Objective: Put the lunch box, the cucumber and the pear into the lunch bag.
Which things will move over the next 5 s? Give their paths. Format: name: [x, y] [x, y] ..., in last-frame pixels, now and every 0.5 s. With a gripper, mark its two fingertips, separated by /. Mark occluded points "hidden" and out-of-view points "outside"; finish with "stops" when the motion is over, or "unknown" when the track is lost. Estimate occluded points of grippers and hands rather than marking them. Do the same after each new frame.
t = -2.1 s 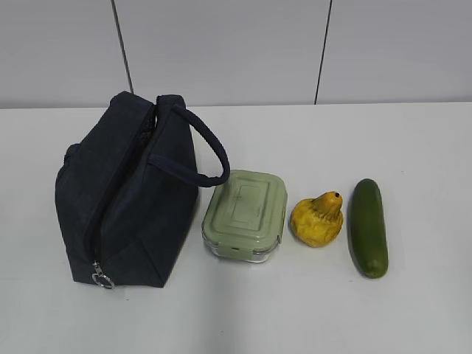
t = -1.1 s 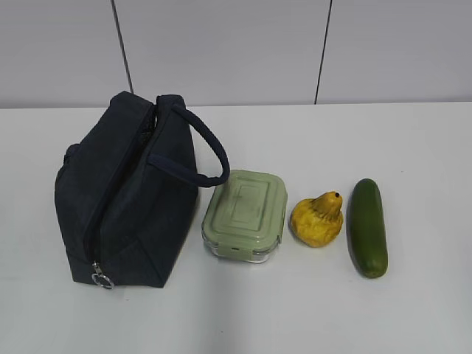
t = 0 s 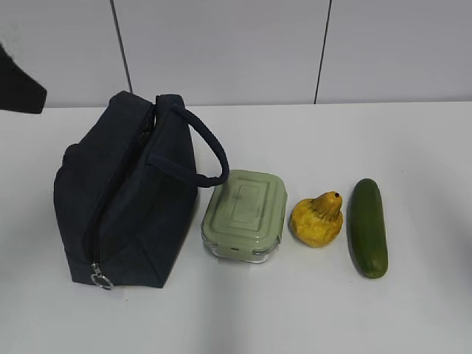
green cucumber: [368, 228] [368, 228] [368, 228] [368, 228] [368, 228] [368, 228] [367, 228] [294, 149] [214, 63] [117, 92] [147, 122]
robot's left gripper: outside/[34, 103] [40, 142]/[66, 144] [59, 154]/[83, 156] [87, 180]/[88, 180] [89, 174]/[89, 174] stops
robot's right gripper: outside outside [446, 175]/[471, 173] [413, 169]/[438, 169] [377, 174]/[413, 180] [351, 186]/[388, 188] [344, 211]/[378, 214] [356, 203]/[383, 203] [188, 41]/[218, 51] [88, 104]/[120, 107] [114, 127]/[156, 123]

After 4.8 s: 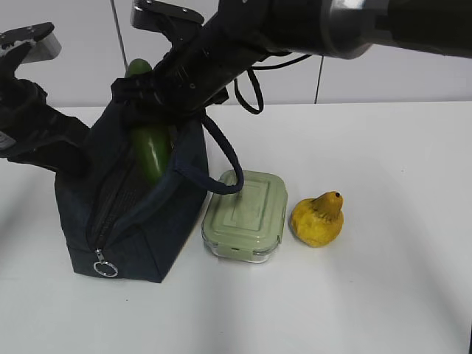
yellow pear: [317, 220] [317, 220] [317, 220] [317, 220] [295, 211] [241, 190] [187, 169] [153, 155] hidden hidden hidden
robot's right gripper: [117, 129]/[148, 127] [191, 91]/[231, 82] [298, 163]/[333, 151] [303, 203]/[337, 191] [308, 217]/[325, 210] [277, 95]/[289, 93] [131, 95]/[145, 94] [141, 149]/[167, 142] [238, 130]/[270, 137] [272, 197]/[294, 220] [262, 205]/[283, 226]

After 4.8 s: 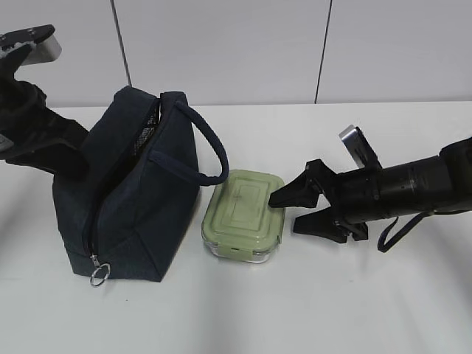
dark blue lunch bag: [128, 189] [128, 189] [128, 189] [128, 189] [131, 190] [139, 187] [135, 187] [133, 187] [138, 185] [177, 185] [212, 190]
green-lidded lunch box: [245, 215] [239, 217] [263, 190] [202, 50] [141, 105] [182, 160] [153, 170] [137, 176] [142, 175] [179, 177] [210, 183]
robot's left gripper: [86, 174]/[86, 174] [86, 174]/[86, 174] [85, 175]/[85, 175] [85, 175]/[86, 175] [86, 173]/[86, 173] [89, 171]/[89, 171] [89, 170]/[89, 170] [89, 170]/[89, 170] [89, 170]/[89, 170] [129, 171]/[129, 171] [153, 166]/[163, 169]
robot's right gripper: [267, 207]/[288, 229] [246, 214]/[266, 234] [276, 185]/[288, 198] [223, 37]/[240, 54] [148, 99]/[171, 104] [180, 157]/[203, 155] [121, 146]/[156, 146] [158, 130]/[194, 124] [176, 173]/[200, 168] [235, 155]/[236, 155] [244, 171]/[267, 166]

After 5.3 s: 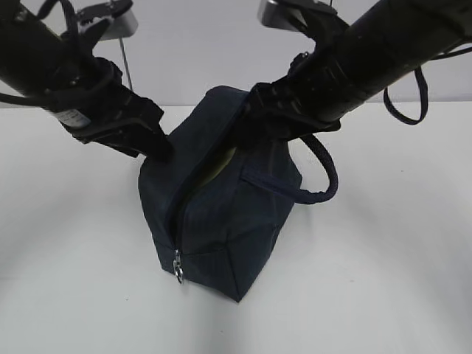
robot's left gripper: [148, 151]/[169, 155] [101, 138]/[123, 147] [53, 181]/[76, 194] [55, 188]/[77, 200] [56, 189]/[77, 200] [57, 189]/[77, 199] [58, 189]/[77, 199] [58, 189]/[77, 199] [56, 187]/[75, 197] [70, 176]/[84, 187] [136, 201]/[144, 212]
robot's right gripper: [232, 147]/[266, 141] [246, 203]/[279, 183] [215, 322]/[242, 291] [167, 322]/[194, 300] [165, 305]/[190, 289] [168, 298]/[192, 284] [172, 288]/[180, 284] [176, 300]/[176, 299] [173, 265]/[173, 265] [166, 206]/[167, 205] [163, 199]/[163, 198]

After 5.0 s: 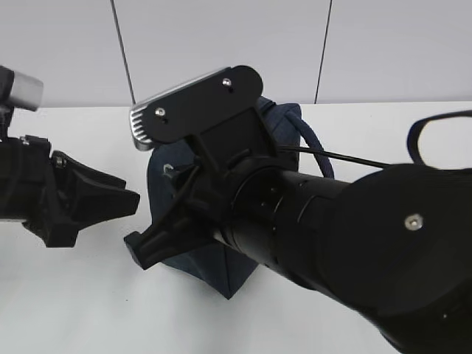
dark blue lunch bag: [223, 192] [225, 194] [228, 196] [229, 201] [235, 209] [240, 217] [236, 211] [233, 208] stops
robot's left gripper: [133, 196]/[142, 207] [171, 201]/[180, 216] [187, 221]/[187, 221] [185, 228]/[185, 228] [181, 239]/[181, 239] [177, 233]/[177, 233] [138, 223]/[151, 238] outside/[5, 214] outside outside outside
robot's right gripper: [163, 197]/[164, 197] [159, 206]/[160, 205] [169, 171]/[169, 171] [225, 86]/[226, 86] [282, 77]/[282, 77] [285, 130]/[286, 130] [294, 50]/[324, 51] [395, 93]/[431, 89] outside outside outside

